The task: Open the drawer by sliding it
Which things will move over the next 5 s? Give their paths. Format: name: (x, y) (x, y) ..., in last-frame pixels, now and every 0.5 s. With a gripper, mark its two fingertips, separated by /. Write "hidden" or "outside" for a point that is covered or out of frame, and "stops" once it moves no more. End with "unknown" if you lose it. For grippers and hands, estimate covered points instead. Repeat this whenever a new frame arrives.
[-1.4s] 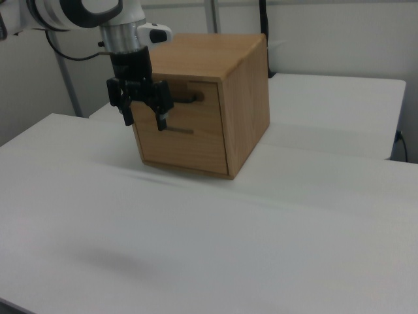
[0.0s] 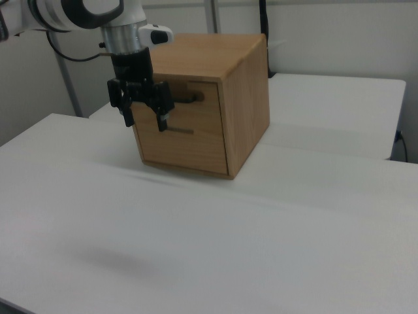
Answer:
wooden drawer with black handle: (184, 94) (184, 94) (184, 94) (184, 94) (184, 94) (184, 94) (184, 94) (181, 96) (172, 106) (165, 115) (161, 119)
gripper: (162, 130)/(132, 126) (157, 125)/(135, 114) (152, 108)/(152, 83) (153, 102)/(161, 77) (163, 104)/(167, 86) (162, 108)/(165, 96) (166, 104)/(167, 100) (164, 106)/(165, 102) (150, 118)/(151, 114) (137, 130)/(138, 125) (127, 141)/(128, 136)

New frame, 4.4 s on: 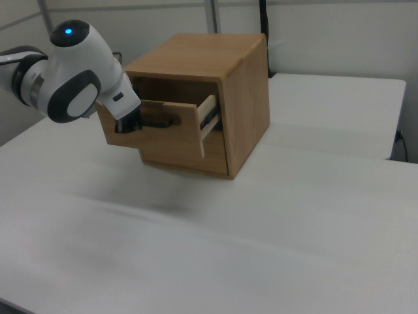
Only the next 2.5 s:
wooden drawer with black handle: (166, 113) (162, 118) (158, 123) stops
gripper: (139, 128)/(141, 123) (129, 138)/(130, 133) (123, 144)/(124, 136) (105, 143)/(97, 116) (131, 129)/(105, 121) (154, 132)/(126, 129)

